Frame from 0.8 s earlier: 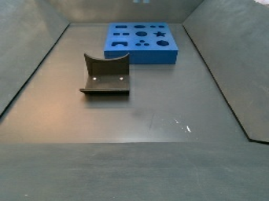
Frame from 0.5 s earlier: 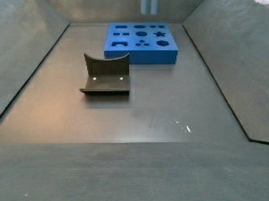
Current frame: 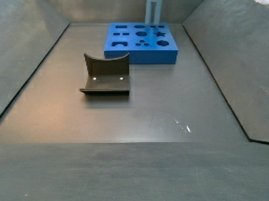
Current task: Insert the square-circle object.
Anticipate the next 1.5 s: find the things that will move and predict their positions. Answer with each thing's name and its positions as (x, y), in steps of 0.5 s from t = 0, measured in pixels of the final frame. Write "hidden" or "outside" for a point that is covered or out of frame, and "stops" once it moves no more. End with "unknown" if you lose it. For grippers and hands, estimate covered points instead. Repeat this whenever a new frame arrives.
light blue square-circle peg: (153, 8) (157, 10) (160, 11) (162, 12)

